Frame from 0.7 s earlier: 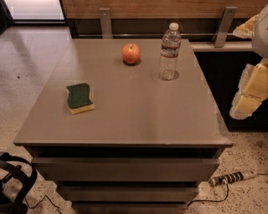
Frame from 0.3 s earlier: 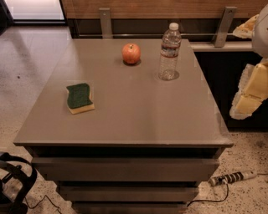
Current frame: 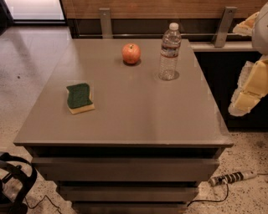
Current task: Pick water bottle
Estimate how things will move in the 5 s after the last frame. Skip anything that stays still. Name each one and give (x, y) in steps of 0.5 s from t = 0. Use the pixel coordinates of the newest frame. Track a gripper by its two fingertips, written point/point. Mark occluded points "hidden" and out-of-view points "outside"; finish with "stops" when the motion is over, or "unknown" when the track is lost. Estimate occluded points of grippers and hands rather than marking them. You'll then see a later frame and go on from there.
robot gripper: (234, 112)/(234, 31) (227, 93)/(240, 24) (219, 74)/(242, 16) (214, 65)/(238, 14) (203, 64)/(228, 20) (191, 66)/(215, 31) (180, 67)/(203, 37) (175, 66)/(196, 39) (170, 64)/(186, 41) (166, 60)/(178, 42) (166, 55)/(175, 44)

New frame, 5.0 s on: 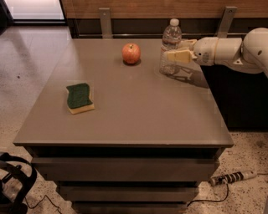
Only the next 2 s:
clear plastic water bottle: (170, 48) (169, 47) (167, 46) (165, 40) (162, 25)
robot gripper: (166, 55)/(175, 44) (164, 53)/(173, 43) (162, 51)/(172, 41) (161, 46)/(170, 35) (159, 35)/(169, 23)

